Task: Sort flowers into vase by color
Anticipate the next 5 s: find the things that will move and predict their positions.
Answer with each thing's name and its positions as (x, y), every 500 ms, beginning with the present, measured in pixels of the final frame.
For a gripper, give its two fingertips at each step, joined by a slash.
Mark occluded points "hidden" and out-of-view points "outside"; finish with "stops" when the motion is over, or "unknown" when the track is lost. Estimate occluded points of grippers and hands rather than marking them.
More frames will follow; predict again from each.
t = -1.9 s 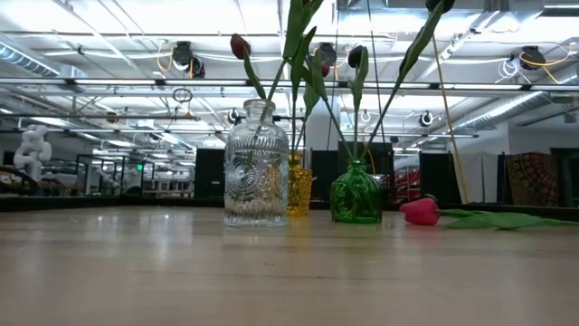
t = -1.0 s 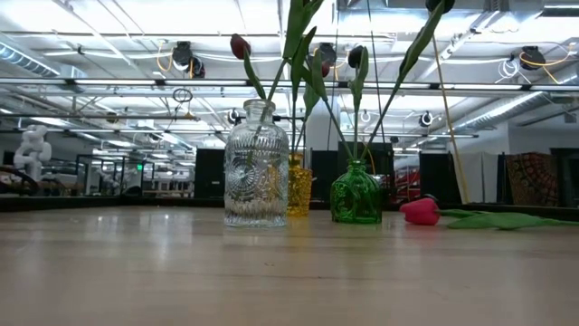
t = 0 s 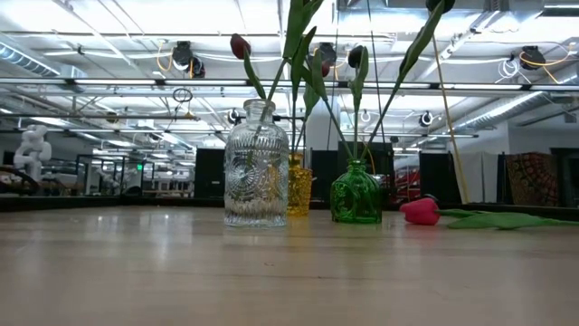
red tulip: hidden hidden hidden hidden hidden (248, 14) (247, 18) (244, 26) (251, 38) (254, 65) (257, 92)
robot's left gripper: outside outside outside outside outside outside outside outside (253, 14)/(254, 12) (259, 49)/(260, 45) (247, 88)/(253, 79)

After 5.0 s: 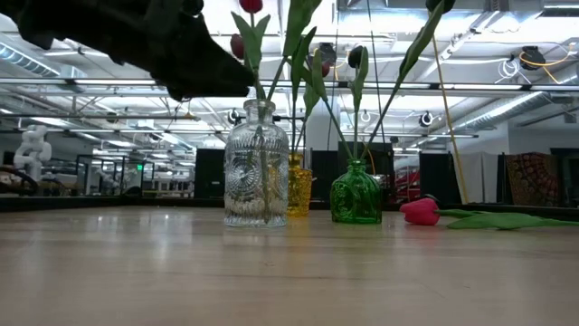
pinkish-red tulip: (496, 217) (496, 217) (496, 217) (496, 217) (496, 217) (496, 217) (496, 217) (496, 217) (495, 218) (495, 218) (489, 159)
robot's left gripper: (247, 88)/(253, 79) (219, 70)/(217, 55) (203, 51)/(195, 30) (201, 54)/(194, 34) stops
robot's right gripper: outside outside outside (541, 85)/(534, 89) outside outside outside outside/(576, 204) outside outside outside

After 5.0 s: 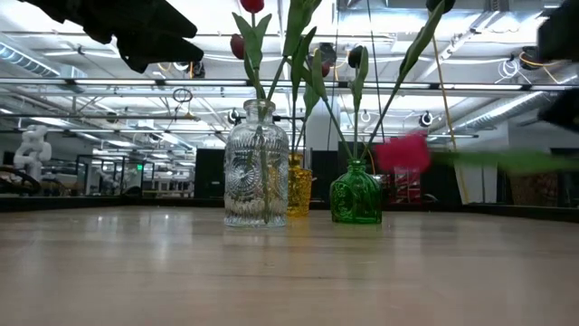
pinkish-red tulip: (489, 159) hidden hidden hidden hidden hidden hidden hidden hidden (252, 23) (250, 23)
robot's left gripper: (202, 54)/(194, 34) outside outside outside outside outside outside outside outside outside outside

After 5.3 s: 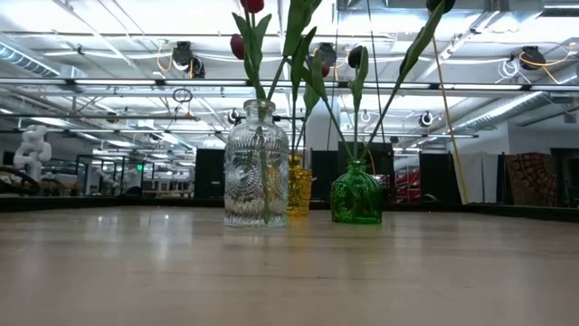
red tulip: (258, 93) (258, 93) (258, 93) (262, 94) (274, 96) stops
pinkish-red tulip: (249, 23) (249, 23) (251, 23) (257, 27) (259, 32) (259, 37) (263, 56) (268, 76) (271, 81) stops
clear glass vase: (256, 167) (256, 167) (256, 167) (262, 167) (279, 169) stops
red tulip: (280, 77) (280, 77) (280, 77) (285, 78) (300, 82) stops
robot's left gripper: outside outside outside outside outside outside outside (247, 52)/(249, 38) (209, 45)/(201, 29) (187, 62)/(184, 59) (184, 76)/(184, 76)

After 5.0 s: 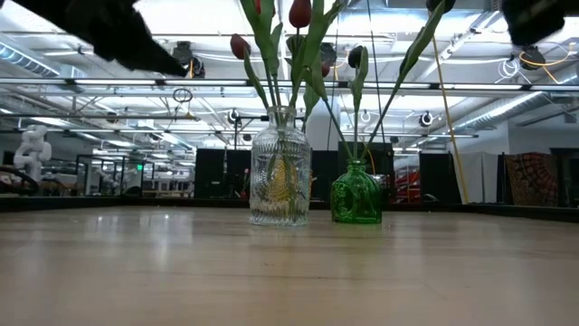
robot's left gripper: (184, 76)/(184, 76) (203, 58)/(203, 58) (190, 80)/(190, 80) (169, 81)/(169, 81) (159, 53)/(159, 53) (157, 66)/(157, 66) (158, 72)/(158, 72) (153, 69)/(153, 69) (151, 71)/(151, 71) (146, 77)/(146, 77) (146, 79)/(146, 79)
robot's right gripper: outside (493, 37)/(493, 37) (459, 56)/(459, 56) (467, 78)/(467, 78) (471, 65)/(471, 65) (493, 52)/(493, 52) (508, 36)/(508, 36) (506, 44)/(506, 44) (503, 46)/(503, 46) (487, 54)/(487, 54) (481, 52)/(481, 52)

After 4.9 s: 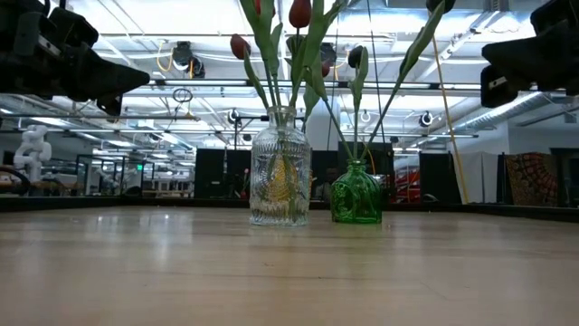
robot's right gripper: (484, 54)/(484, 54) (466, 67)/(466, 67) (467, 77)/(467, 77) (464, 79)/(464, 79) stops

